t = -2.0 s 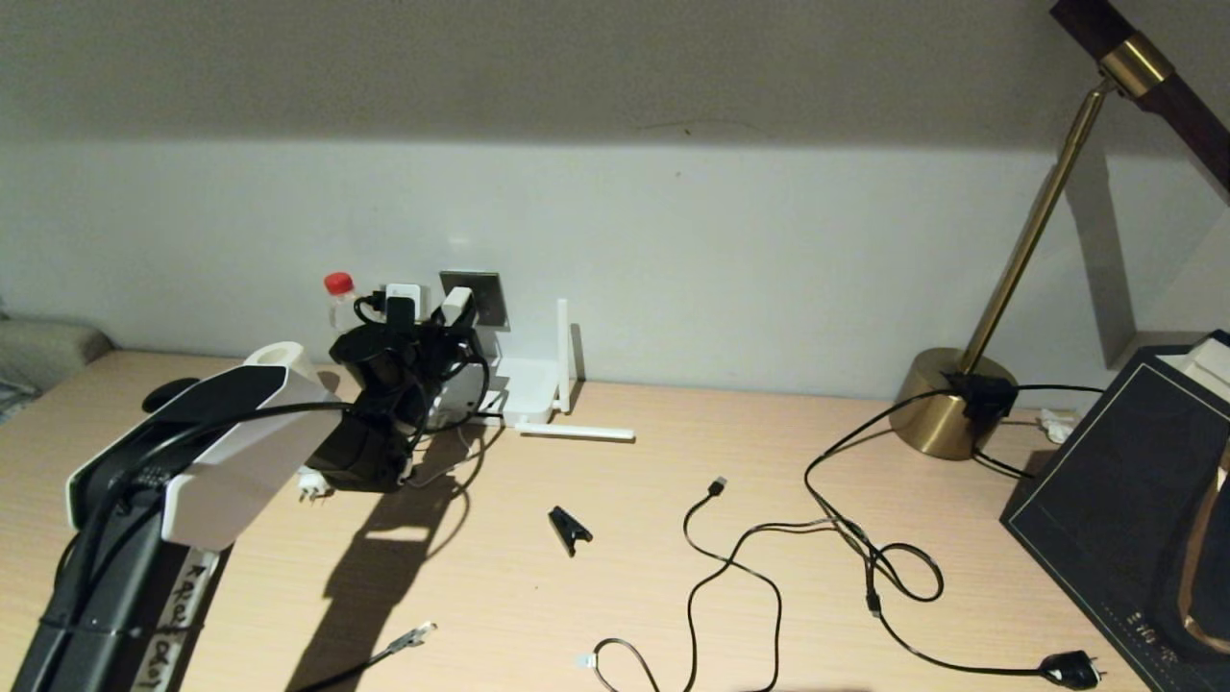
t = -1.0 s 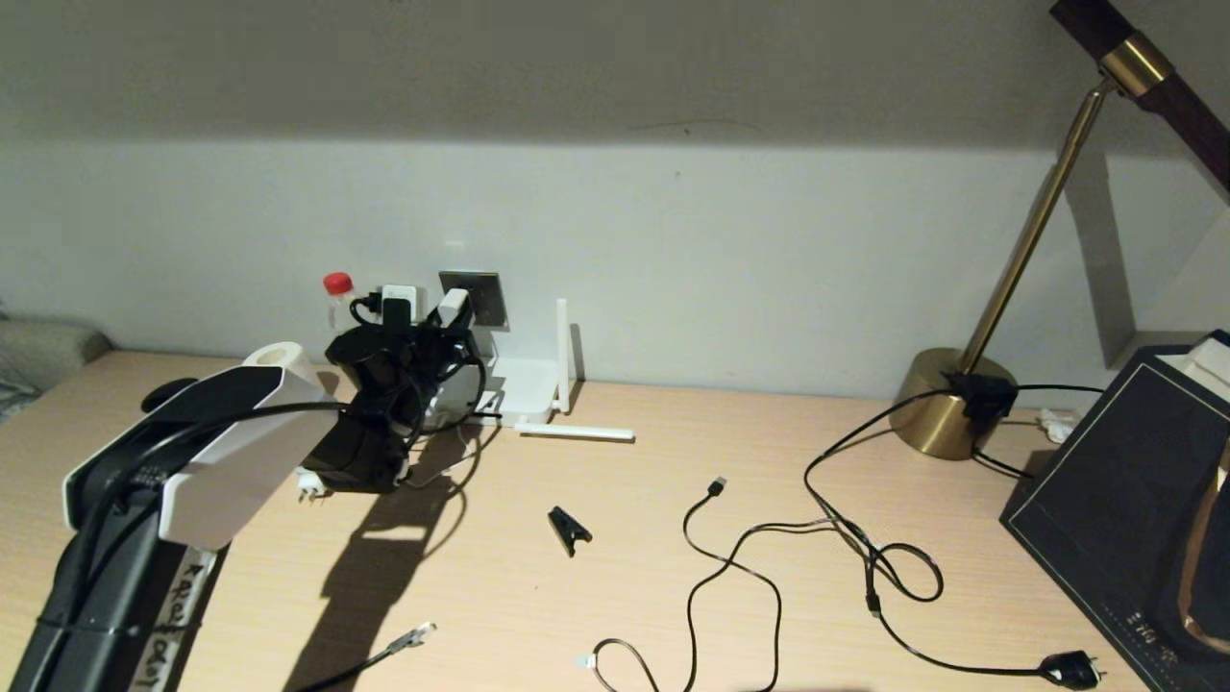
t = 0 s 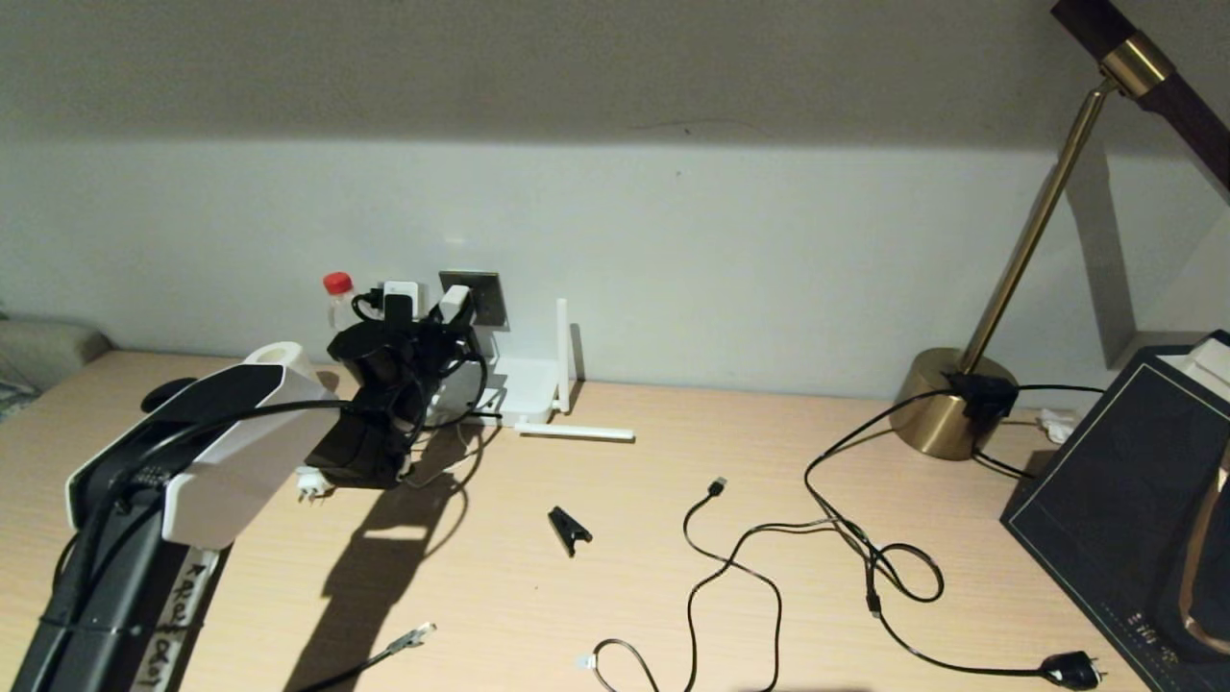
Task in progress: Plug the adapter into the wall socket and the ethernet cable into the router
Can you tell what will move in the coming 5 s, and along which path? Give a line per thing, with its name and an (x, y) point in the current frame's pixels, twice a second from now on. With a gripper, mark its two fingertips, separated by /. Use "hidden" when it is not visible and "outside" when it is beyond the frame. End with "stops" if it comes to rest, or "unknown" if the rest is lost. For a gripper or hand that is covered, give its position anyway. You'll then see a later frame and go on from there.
robot's left gripper: (457, 295)/(474, 297) (457, 296)/(474, 298) (458, 298)/(474, 300) (459, 294)/(475, 296) (459, 292)/(476, 294) (460, 292)/(477, 294) (462, 294)/(478, 296) (464, 295)/(481, 296) (468, 297)/(484, 298) (461, 300)/(494, 302) (446, 300)/(500, 304)

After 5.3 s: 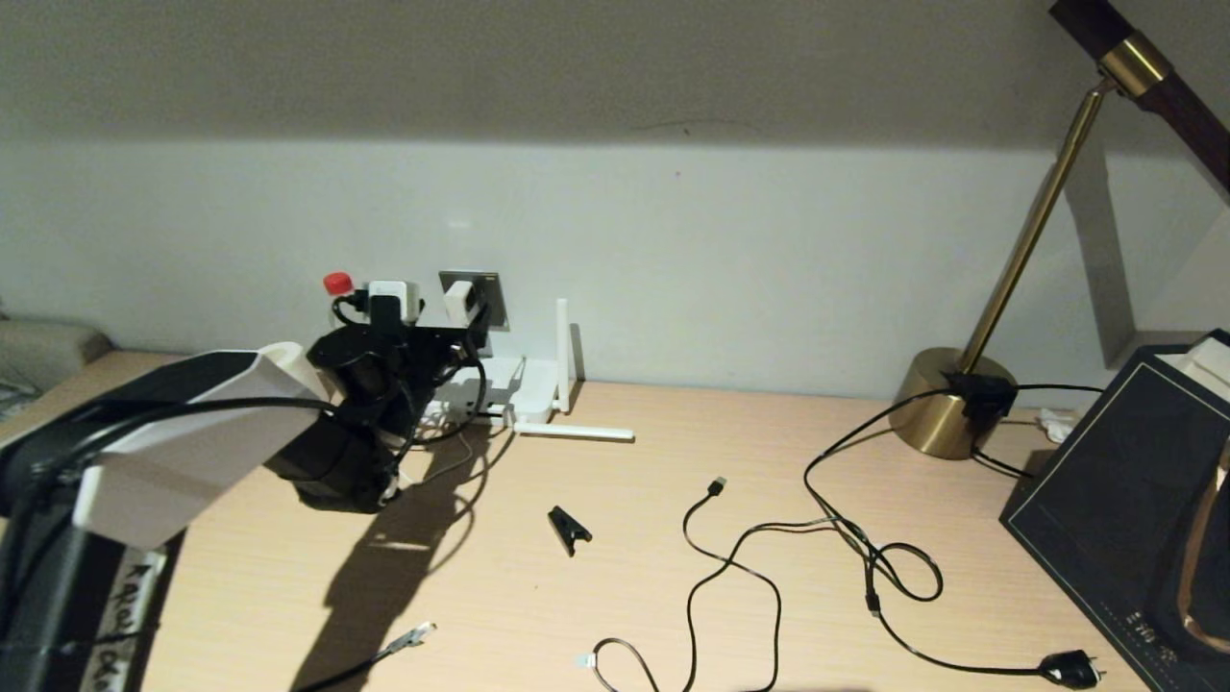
black ethernet cable: (231, 611) (231, 611) (231, 611) (231, 611) (231, 611) (231, 611) (231, 611) (234, 590) (240, 555) (246, 519) (321, 446)
robot's left gripper: (428, 296)/(493, 303) (395, 329)/(469, 361) (366, 493)/(403, 590) (373, 547)/(359, 661) (397, 554)/(382, 660) (403, 564)/(388, 668) (408, 571)/(393, 675) (403, 604)/(397, 649) (402, 623)/(401, 628) (443, 487)/(443, 491) (533, 313)/(533, 318)

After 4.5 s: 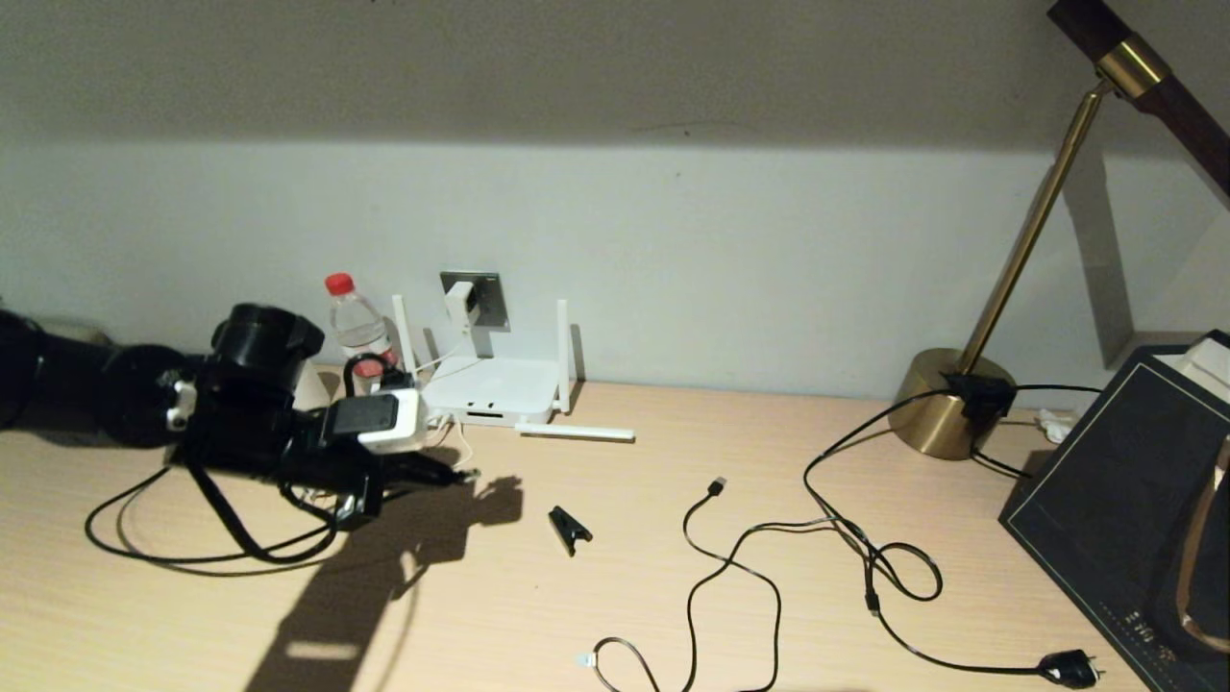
black ethernet cable: (246, 517) (326, 441) (388, 395) (417, 392) (429, 401) (436, 406) (442, 406) (449, 408) stops
robot's left gripper: (448, 473)/(447, 478) (540, 305)/(540, 310) (617, 314)/(617, 319) (659, 316)/(659, 322) (661, 347)/(661, 353) (657, 343)/(658, 349) (674, 348)/(674, 355) (686, 355)/(686, 361) (693, 352)/(693, 359) (700, 356)/(700, 362) (704, 341)/(704, 385)
robot's right gripper: outside outside outside (874, 374)/(874, 376) (750, 352)/(760, 377) (713, 355)/(740, 392) (695, 342)/(727, 385) (688, 338)/(722, 384) (697, 355)/(714, 377) (700, 370)/(703, 374) (700, 376)/(703, 379)

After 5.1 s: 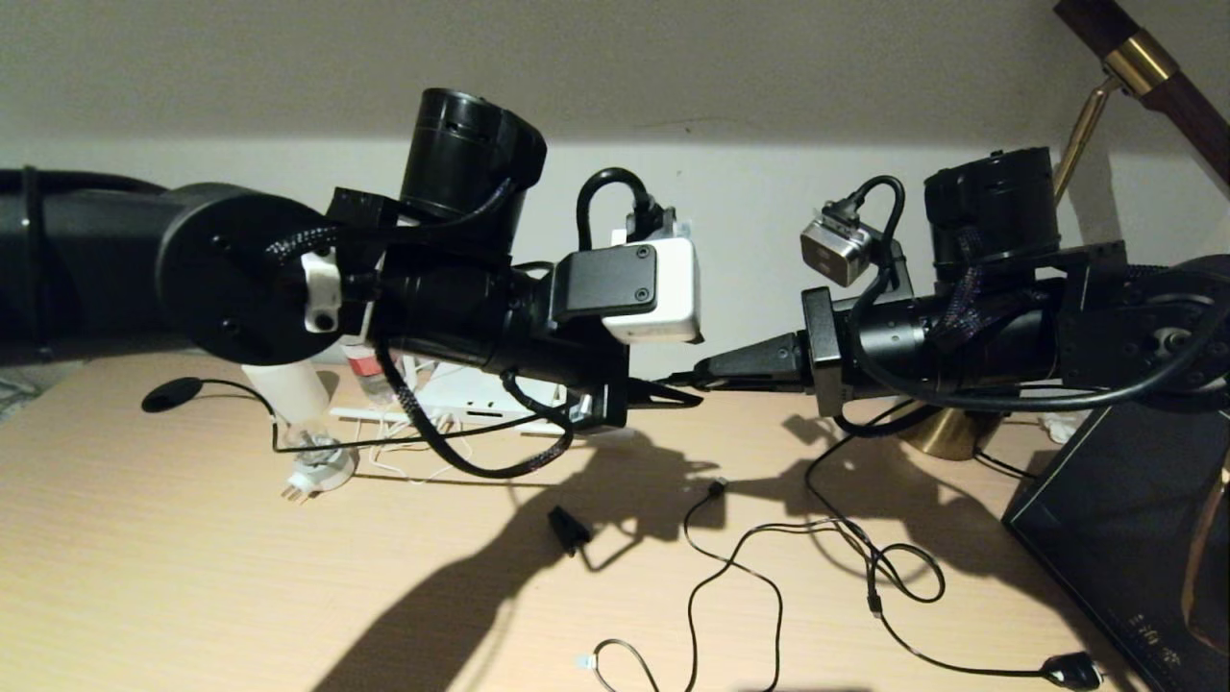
black ethernet cable: (450, 415) (455, 371) (465, 342) stops
robot's left gripper: (703, 335)/(703, 391) (677, 275)/(688, 390) (682, 110)/(717, 283) (697, 174)/(725, 342) (697, 159)/(728, 324) (703, 152)/(736, 321) (707, 154)/(738, 322) (725, 221)/(737, 288) (749, 255)/(750, 265) (749, 255)/(751, 265) (745, 232)/(754, 283)
robot's right gripper: (701, 376)/(704, 379) (715, 290)/(716, 298) (734, 247)/(734, 259) (739, 235)/(739, 247) (739, 239)/(739, 252) (735, 244)/(735, 256) (733, 244)/(733, 256) (731, 244)/(730, 257) stops

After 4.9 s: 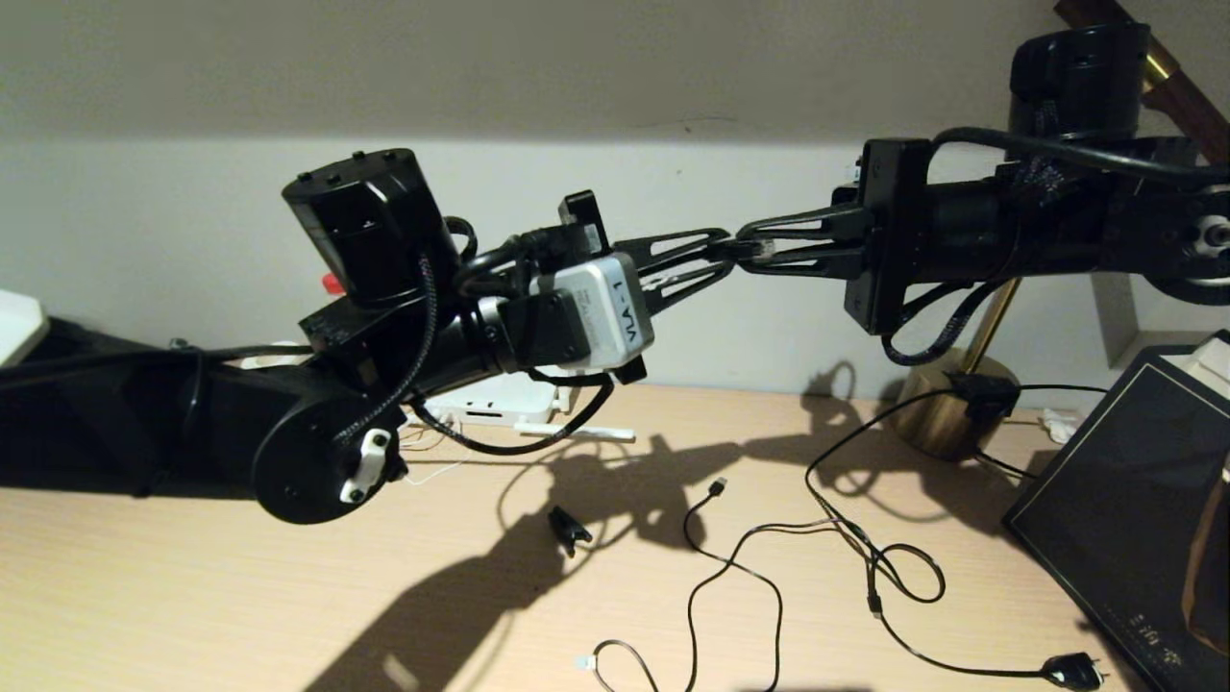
black ethernet cable: (471, 338) (466, 343) (466, 345) (467, 346) (467, 346) (467, 344) (463, 360) (408, 408) (336, 467) (302, 512) (270, 537)
robot's left gripper: (748, 250)/(751, 270) (738, 200)/(757, 310) (721, 184)/(746, 324) (701, 176)/(730, 325) (711, 211)/(727, 294) (735, 256)/(737, 265) (736, 268)/(738, 278) (611, 289)/(615, 295) (486, 339)/(490, 339) (460, 413)/(464, 411) (435, 445)/(440, 445)
robot's right gripper: (726, 250)/(726, 262) (727, 251)/(727, 263) (726, 257)/(726, 269) (728, 256)/(728, 268) (728, 257)/(728, 269) (727, 256)/(727, 268) (727, 232)/(728, 296) (813, 249)/(820, 340) (1035, 467)/(1077, 475) outside outside

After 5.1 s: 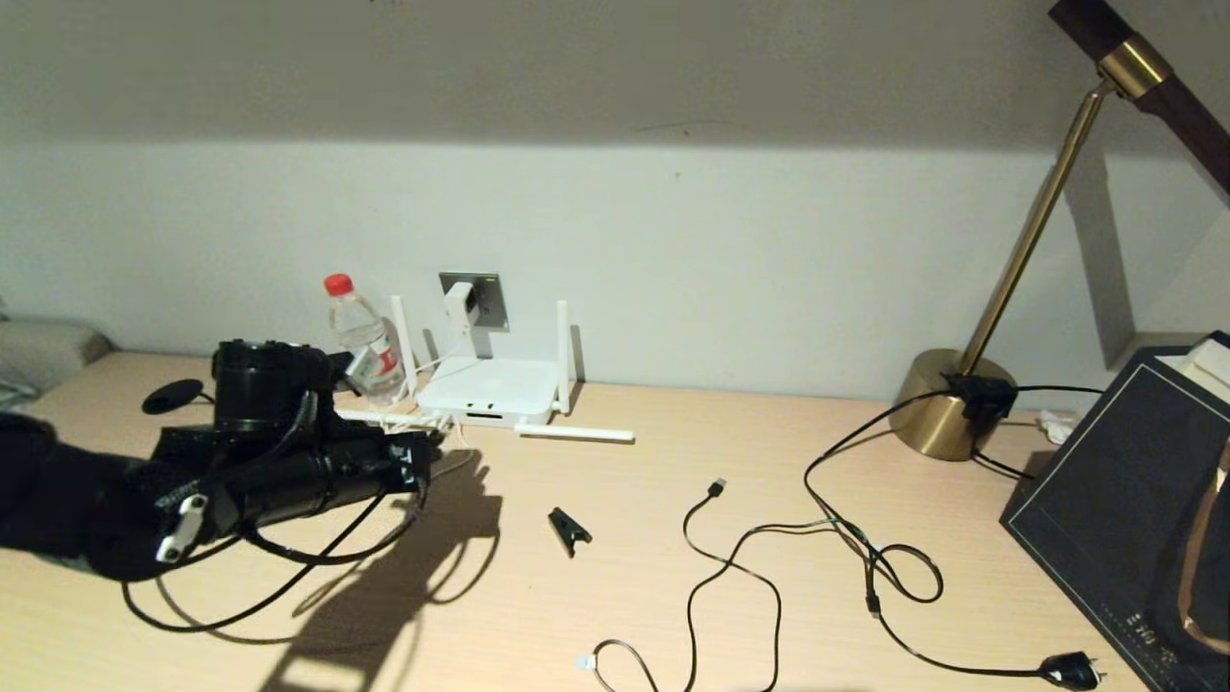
robot's left gripper: (433, 449)/(437, 449) (441, 465)/(446, 465) (454, 462)/(458, 463) (468, 452)/(472, 452) (471, 457)/(475, 457) (468, 444)/(472, 445) (460, 443)/(464, 443) (464, 445)/(468, 445) (463, 436)/(467, 436) stops

